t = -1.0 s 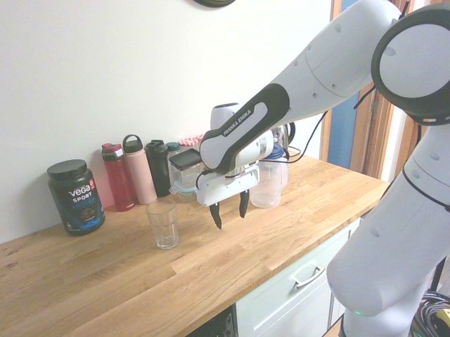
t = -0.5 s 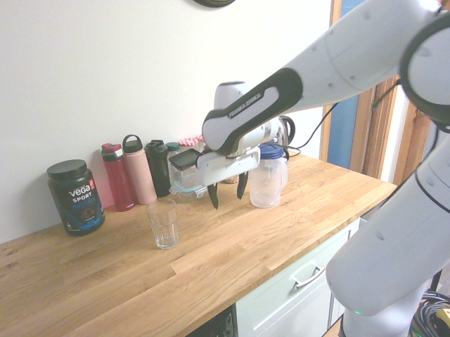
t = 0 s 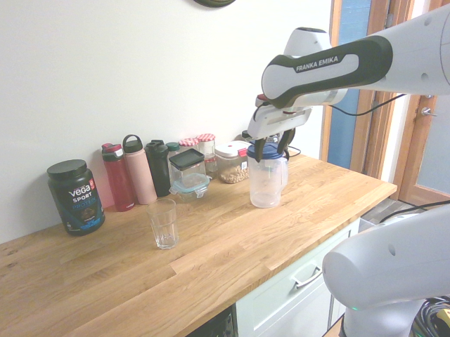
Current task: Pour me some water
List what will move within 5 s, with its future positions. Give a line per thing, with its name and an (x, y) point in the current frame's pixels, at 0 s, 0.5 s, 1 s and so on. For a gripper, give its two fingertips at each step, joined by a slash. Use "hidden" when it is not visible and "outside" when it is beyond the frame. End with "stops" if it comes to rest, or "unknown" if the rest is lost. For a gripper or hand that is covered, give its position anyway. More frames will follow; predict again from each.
clear plastic pitcher with blue lid: (267, 175) (267, 175) (267, 175) (267, 175) (267, 175) (264, 171) (251, 151) (210, 165) (208, 183) (204, 186) (200, 185)
robot gripper: (258, 161)/(279, 154) (263, 165)/(282, 157) (268, 168)/(285, 160) (273, 171)/(288, 163) (275, 172)/(287, 164) (275, 168)/(284, 161) (266, 146)/(271, 142) (225, 153)/(229, 149) (216, 167)/(219, 164) (208, 170)/(212, 166) (202, 170)/(205, 166)

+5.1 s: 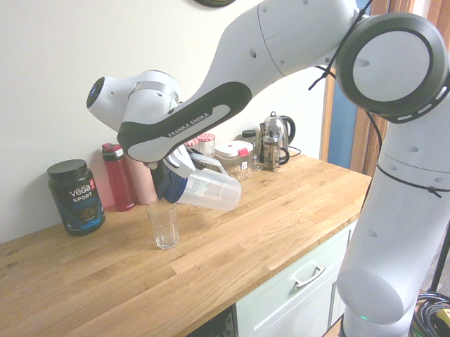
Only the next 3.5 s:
clear plastic pitcher with blue lid: (199, 185) (207, 177) (215, 170) (226, 165) (245, 169) (251, 166) (248, 173) (248, 176)
robot gripper: (200, 170)/(204, 166) (213, 163)/(216, 160) (225, 156)/(229, 153) (239, 154)/(242, 151) (256, 165)/(261, 162) (259, 166)/(267, 163) (257, 173)/(264, 169) (258, 176)/(266, 170)

